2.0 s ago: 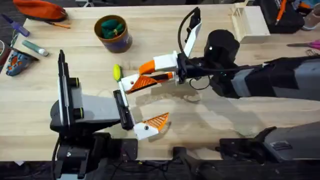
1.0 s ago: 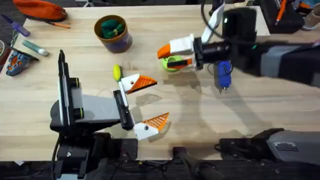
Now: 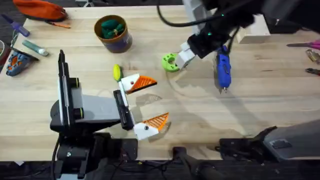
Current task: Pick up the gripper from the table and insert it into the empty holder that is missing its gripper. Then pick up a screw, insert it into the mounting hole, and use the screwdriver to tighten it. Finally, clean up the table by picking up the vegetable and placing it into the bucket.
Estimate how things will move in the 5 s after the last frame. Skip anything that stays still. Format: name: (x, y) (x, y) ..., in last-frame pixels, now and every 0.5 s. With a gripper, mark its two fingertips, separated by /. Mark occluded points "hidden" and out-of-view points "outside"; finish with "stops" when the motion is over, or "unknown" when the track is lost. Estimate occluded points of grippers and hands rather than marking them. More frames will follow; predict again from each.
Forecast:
right gripper: (178, 69)/(183, 68) (171, 66)/(177, 66) (170, 70)/(175, 69) (169, 74)/(174, 72) (170, 73)/(174, 71) (170, 70)/(175, 69) (171, 68)/(175, 67) stops

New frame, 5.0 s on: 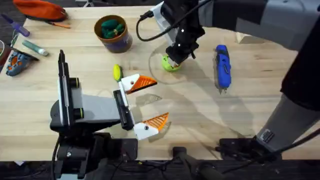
small metal screw: (172, 67) (173, 63) (181, 52) hidden hidden hidden hidden hidden hidden hidden hidden
right gripper: (172, 67)/(174, 66) (172, 62)/(174, 62) (181, 51)/(183, 51) (186, 47)/(188, 47) (174, 54)/(176, 55) (156, 65)/(158, 65) (145, 71)/(147, 72) (140, 76)/(142, 77) (134, 81)/(136, 82) (132, 83)/(134, 83) (132, 83)/(134, 83)

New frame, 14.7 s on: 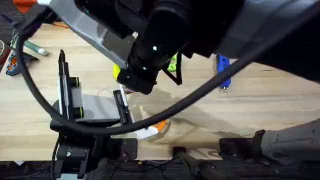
right gripper: (131, 84)/(134, 84) (131, 84)/(133, 84) (131, 84)/(133, 84) (131, 84)/(134, 84) (131, 88)/(135, 84) (129, 94)/(139, 84) (133, 89)/(146, 77) (140, 73)/(156, 65) (167, 58)/(189, 51) (195, 47)/(225, 42) (203, 44)/(236, 39)

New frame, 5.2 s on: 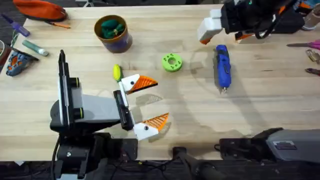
small metal screw: (132, 83) (133, 87) (137, 98) stops
left gripper: (158, 84)/(169, 113) (159, 87)/(167, 109) (162, 96)/(163, 98) stops
right gripper: (203, 44)/(236, 39) (203, 44)/(236, 39) (203, 44)/(236, 39) (206, 42)/(238, 39) (210, 46)/(239, 47) (210, 53)/(238, 53) (210, 60)/(237, 59) (211, 65)/(236, 63) (211, 64)/(234, 63) (212, 64)/(232, 63) (214, 64)/(230, 62)

